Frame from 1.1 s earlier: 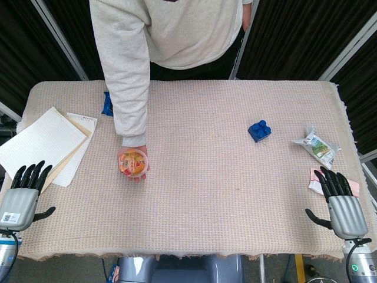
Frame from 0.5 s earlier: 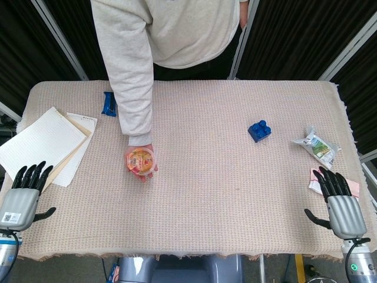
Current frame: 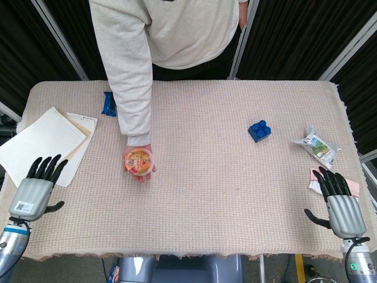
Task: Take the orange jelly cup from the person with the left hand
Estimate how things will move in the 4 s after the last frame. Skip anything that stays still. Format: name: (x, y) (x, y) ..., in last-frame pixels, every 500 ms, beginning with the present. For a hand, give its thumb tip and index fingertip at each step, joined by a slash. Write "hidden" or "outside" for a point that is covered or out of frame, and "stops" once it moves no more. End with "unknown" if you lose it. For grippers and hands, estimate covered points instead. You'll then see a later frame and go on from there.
orange jelly cup: (139, 162) (137, 162) (136, 162) (138, 162) (139, 164) (123, 170) (90, 185) (104, 189) (105, 189)
left robot hand: (64, 203)/(68, 160) (92, 173)/(108, 134) (123, 173)/(140, 139) (136, 179)/(153, 149) (141, 178)/(155, 151) (124, 184)/(135, 156) (94, 197)/(102, 171) (91, 201)/(103, 167) (88, 200)/(97, 160)
human hand on the left: (124, 170)/(135, 179) (123, 171)/(133, 181) (122, 171)/(132, 181) (123, 171)/(134, 182) (126, 170)/(139, 183) (123, 165)/(139, 177) (120, 165)/(135, 177) stops

